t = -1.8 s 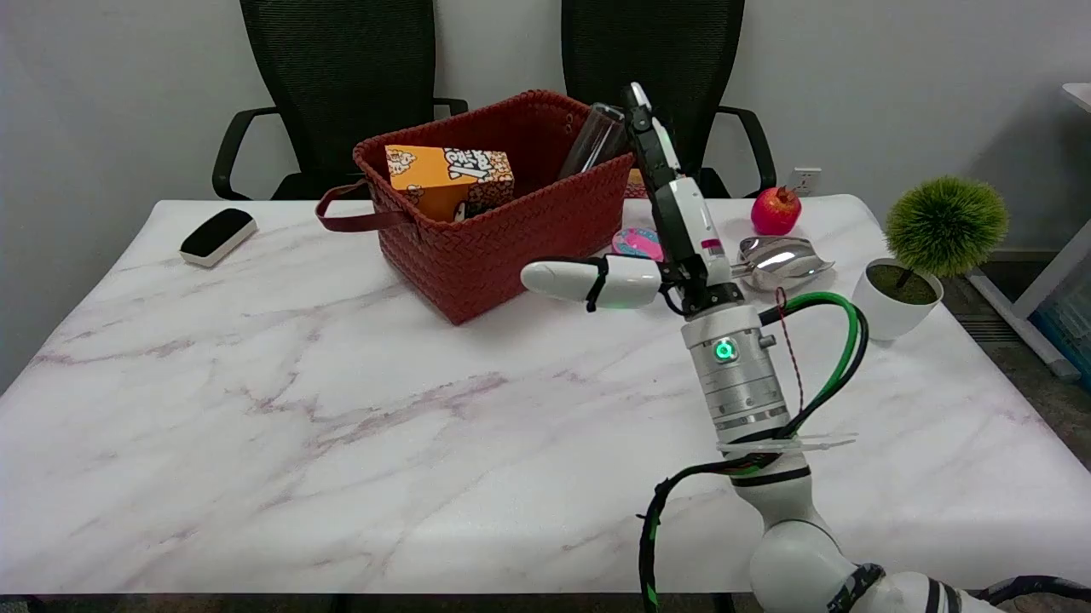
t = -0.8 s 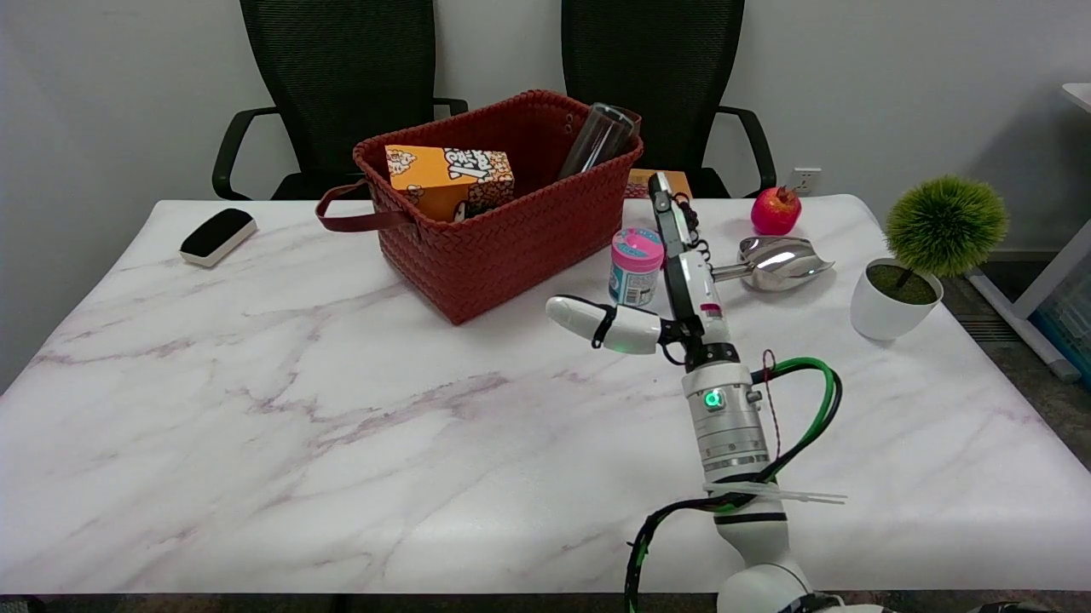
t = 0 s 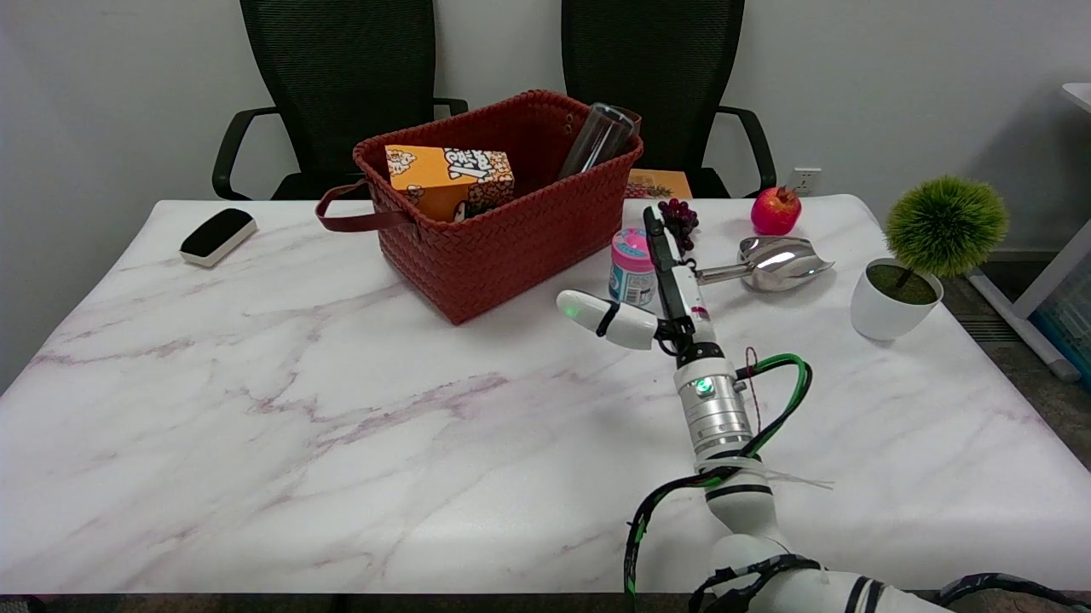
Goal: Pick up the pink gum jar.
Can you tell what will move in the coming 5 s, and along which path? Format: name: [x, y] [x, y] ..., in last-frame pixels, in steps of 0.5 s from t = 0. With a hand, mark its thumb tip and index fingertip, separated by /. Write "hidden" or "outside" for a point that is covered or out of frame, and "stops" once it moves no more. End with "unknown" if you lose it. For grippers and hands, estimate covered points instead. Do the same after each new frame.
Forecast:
white robot hand: [561, 300]/[649, 209] [573, 298]/[656, 218] [580, 310]/[665, 232] [584, 312]/[667, 238] [591, 309]/[670, 239] [594, 301]/[671, 237] [593, 295]/[669, 231] [592, 291]/[667, 226] [590, 290]/[665, 223] [595, 285]/[669, 219] [598, 283]/[670, 218]

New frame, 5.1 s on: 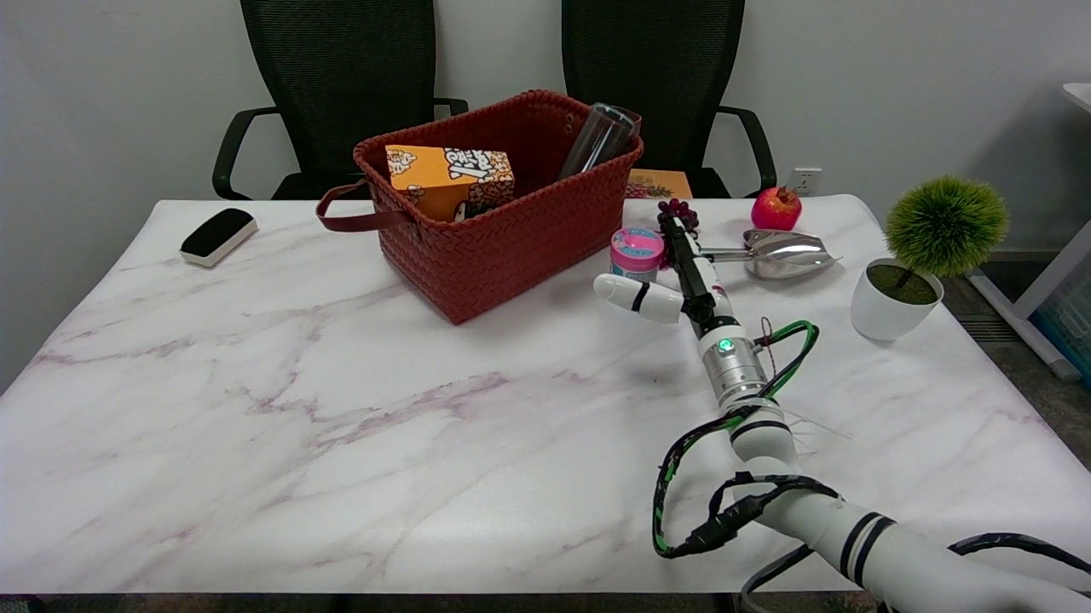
white robot hand: [598, 283]/[670, 218] [605, 281]/[678, 219] [606, 283]/[677, 222] [601, 288]/[671, 223] [591, 288]/[663, 222] [590, 293]/[661, 224] [591, 295]/[663, 224] [591, 296]/[663, 222] [589, 299]/[662, 220] [585, 301]/[657, 224] [581, 304]/[652, 228]

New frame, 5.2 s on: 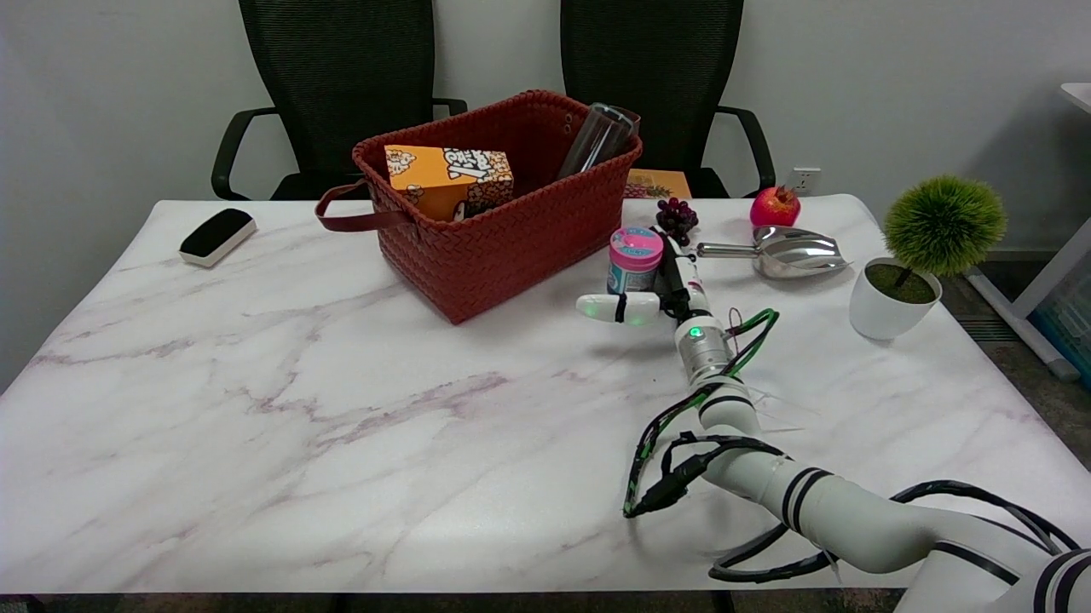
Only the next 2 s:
pink-lidded gum jar: [634, 267] [626, 279] [626, 291] [629, 284] [632, 272]
white robot hand: [580, 305]/[649, 230] [578, 305]/[627, 240] [580, 291]/[622, 255] [582, 272]/[621, 249] [583, 259]/[622, 235]

